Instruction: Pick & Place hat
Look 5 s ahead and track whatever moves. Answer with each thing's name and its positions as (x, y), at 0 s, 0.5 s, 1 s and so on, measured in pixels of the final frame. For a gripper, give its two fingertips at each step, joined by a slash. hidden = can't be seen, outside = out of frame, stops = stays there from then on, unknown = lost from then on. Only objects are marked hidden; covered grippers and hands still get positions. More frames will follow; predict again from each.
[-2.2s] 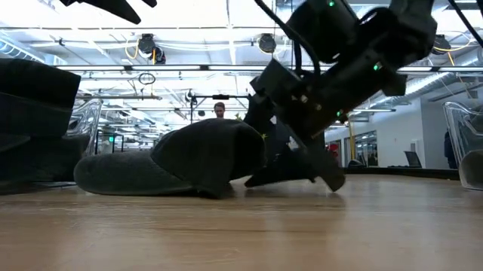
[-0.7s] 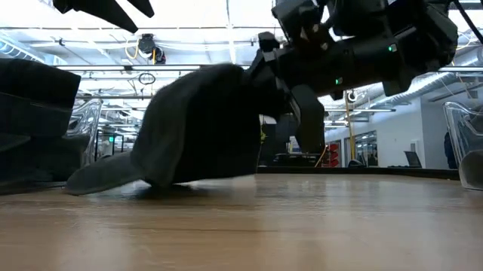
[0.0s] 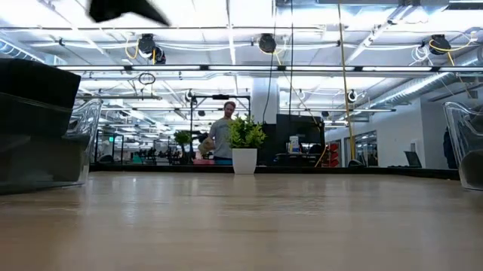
robot's left gripper: (162, 33)/(180, 6) outside outside outside outside outside outside outside outside outside outside

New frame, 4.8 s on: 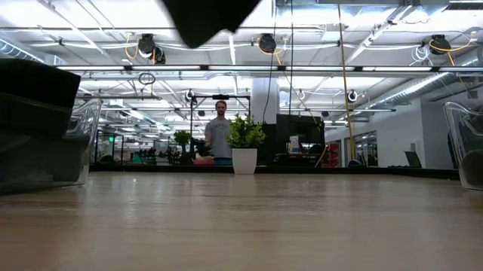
dark baseball cap: (210, 14) (62, 12) (52, 39) (51, 51) (47, 51) (45, 51) (44, 51) (43, 51) (43, 51) (45, 49) (49, 44)
robot's left gripper: outside outside outside outside outside outside outside outside outside (20, 71)/(22, 36) (36, 21)/outside

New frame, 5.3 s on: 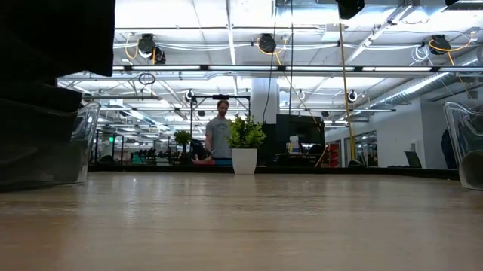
dark baseball cap: (51, 41) (49, 41) (48, 41) (49, 44) (50, 51) (51, 60) (53, 71) (54, 77) (54, 77) (54, 77) (52, 81)
robot's left gripper: outside (23, 10)/outside outside outside (4, 38)/outside outside outside (59, 12)/outside (27, 62)/(42, 58) (16, 65)/(39, 63) (16, 72)/(41, 73)

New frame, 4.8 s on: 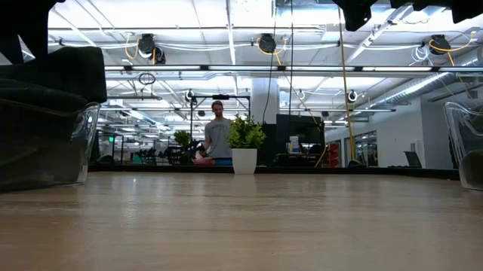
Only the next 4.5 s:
dark baseball cap: (54, 77) (49, 88) (43, 99) (48, 98) stops
robot's left gripper: (18, 65)/(43, 63) (6, 107)/(24, 114) (5, 119)/(6, 119) (61, 60)/(65, 54) outside (96, 23)/(87, 11) (84, 41)/(72, 30) (84, 64)/(71, 54) (87, 68)/(74, 59) (87, 68)/(75, 59)
robot's right gripper: outside outside outside outside outside (403, 0)/(370, 27) (415, 19)/(383, 46) (406, 27)/(376, 50) (414, 48)/(379, 68) (429, 44)/(386, 70)

